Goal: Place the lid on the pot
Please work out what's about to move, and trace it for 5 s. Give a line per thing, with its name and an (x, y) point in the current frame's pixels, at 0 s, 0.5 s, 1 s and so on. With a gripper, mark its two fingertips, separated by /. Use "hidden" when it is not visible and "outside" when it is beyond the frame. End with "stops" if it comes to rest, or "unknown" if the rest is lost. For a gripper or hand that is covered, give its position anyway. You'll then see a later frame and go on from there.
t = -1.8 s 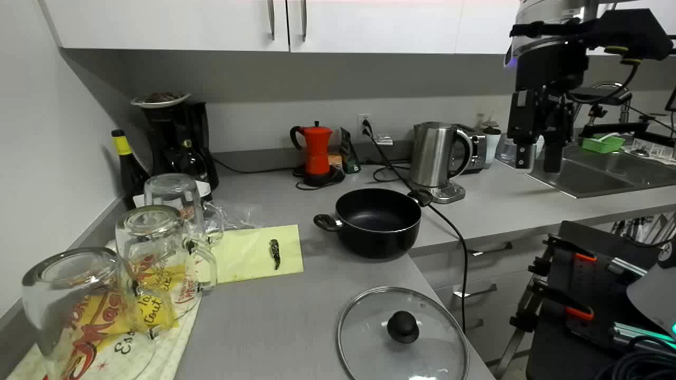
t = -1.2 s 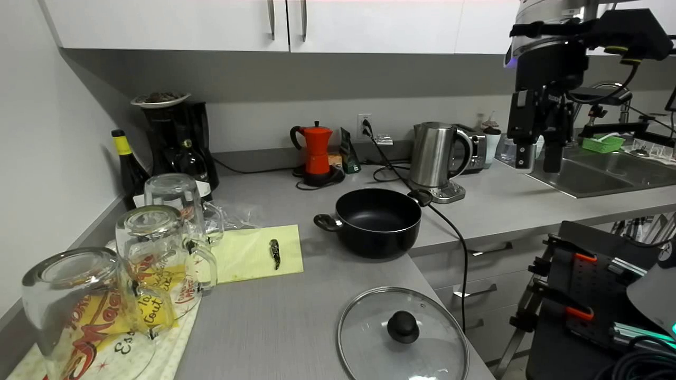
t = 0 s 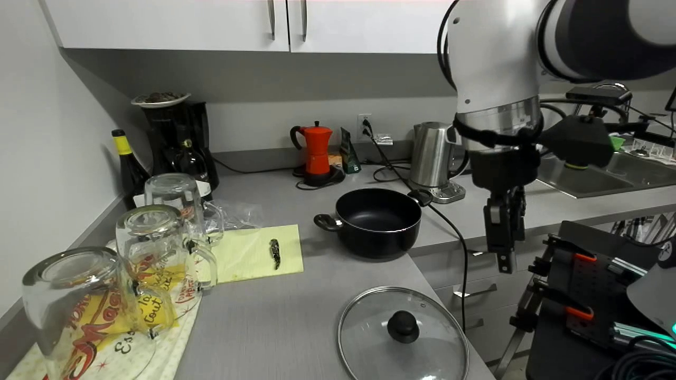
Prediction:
gripper: (514, 240)/(505, 271) (468, 268)/(469, 309) (435, 292)/(442, 335) (422, 301)/(434, 342) (415, 309)/(432, 348) (408, 314)/(429, 352) (399, 312)/(421, 350) (397, 312)/(418, 350) (399, 322)/(411, 344) (399, 325)/(410, 345) (394, 315)/(406, 338)

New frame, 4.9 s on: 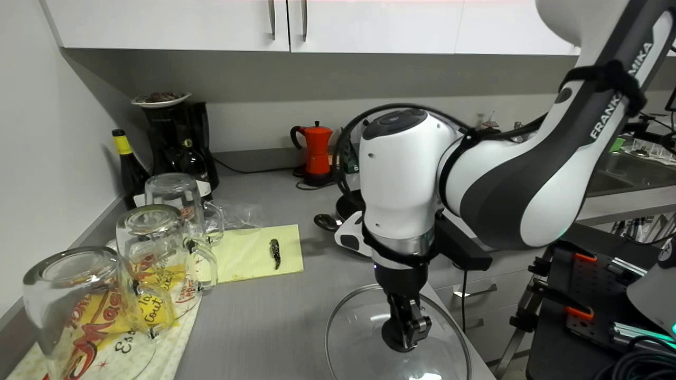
glass lid with black knob: (398, 345) (387, 292) (377, 240) (375, 205) (376, 190) (377, 192) (378, 199) (379, 203) (380, 205) stops
gripper: (395, 319)/(407, 342) (388, 268)/(395, 290) (382, 215)/(381, 230) (381, 182)/(376, 192) (384, 169)/(375, 176) (385, 176)/(375, 181) (385, 184)/(374, 188) (386, 188)/(374, 191) (387, 189)/(375, 192) (389, 194)/(377, 198) (389, 195)/(377, 198)

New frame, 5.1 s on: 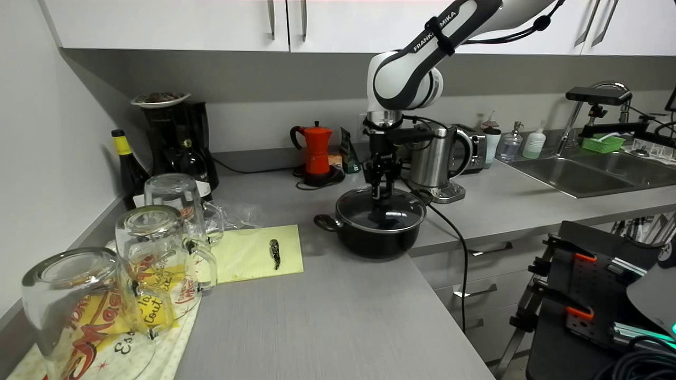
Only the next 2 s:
gripper: (389, 195)/(377, 198) (388, 194)/(377, 197) (386, 195)/(374, 198) (385, 194)/(373, 198) (383, 183)/(361, 189)

